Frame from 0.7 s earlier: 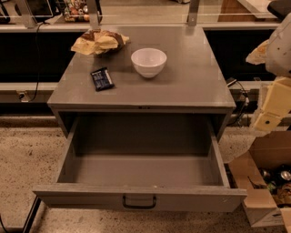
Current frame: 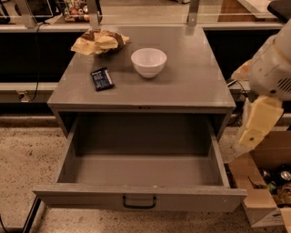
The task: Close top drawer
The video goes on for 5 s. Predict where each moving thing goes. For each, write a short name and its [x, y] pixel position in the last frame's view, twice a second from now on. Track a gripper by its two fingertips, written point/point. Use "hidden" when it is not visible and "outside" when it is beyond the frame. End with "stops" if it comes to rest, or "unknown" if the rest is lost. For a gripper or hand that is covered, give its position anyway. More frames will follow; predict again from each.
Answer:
gray drawer with black handle: [141, 163] [141, 163] [141, 163] [141, 163] [141, 163] [141, 163] [141, 163] [141, 162] [141, 160] [141, 156] [141, 148]
robot gripper with yellow fingers: [232, 76]/[238, 152] [206, 127]/[210, 184] [196, 156]/[198, 196] [194, 174]/[195, 198] [192, 192]/[191, 200] [190, 207]/[189, 215] [189, 215]/[188, 223] [187, 214]/[185, 222] [182, 207]/[181, 215] [179, 198]/[178, 205] [181, 185]/[180, 192]

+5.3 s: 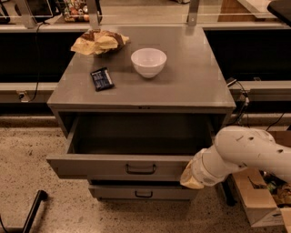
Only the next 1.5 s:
gray drawer with black handle: [141, 142] [142, 135] [142, 128] [142, 124]
robot gripper with yellow fingers: [183, 176]/[181, 183] [182, 163]/[181, 169] [181, 152]/[179, 158] [180, 145]/[178, 151]

